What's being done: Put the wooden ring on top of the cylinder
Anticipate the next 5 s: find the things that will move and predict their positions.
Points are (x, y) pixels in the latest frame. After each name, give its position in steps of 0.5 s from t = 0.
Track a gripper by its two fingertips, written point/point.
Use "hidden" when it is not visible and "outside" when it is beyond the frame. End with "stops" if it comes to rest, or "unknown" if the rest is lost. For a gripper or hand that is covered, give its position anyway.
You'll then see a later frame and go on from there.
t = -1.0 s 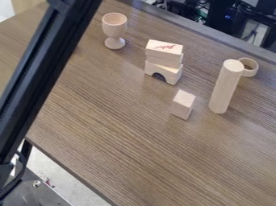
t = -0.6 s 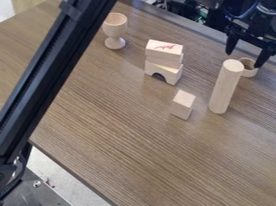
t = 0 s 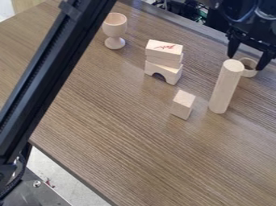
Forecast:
wooden ring: (248, 67) (249, 65) (247, 68) (252, 59) (259, 46) (266, 32) (270, 23) (268, 22) (267, 21) (255, 16) (237, 8)
black robot gripper: (230, 57)/(259, 70) (233, 60)/(261, 73) (235, 61)/(260, 72) (240, 53)/(262, 64) (246, 41)/(268, 52) (253, 28)/(273, 39) (256, 20)/(274, 31) (254, 19)/(274, 30) (253, 18)/(274, 29) (241, 13)/(267, 24) (222, 4)/(252, 17)

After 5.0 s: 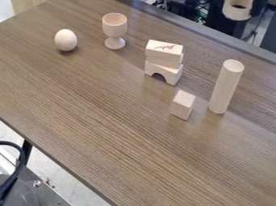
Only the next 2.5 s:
wooden ring: (237, 8) (228, 19) (223, 27) (224, 31) (229, 42) (232, 57)
black robot gripper: (222, 4)/(252, 17) (212, 15)/(243, 29) (207, 25)/(236, 39) (208, 27)/(237, 43) (214, 37)/(241, 54) (217, 52)/(243, 70)

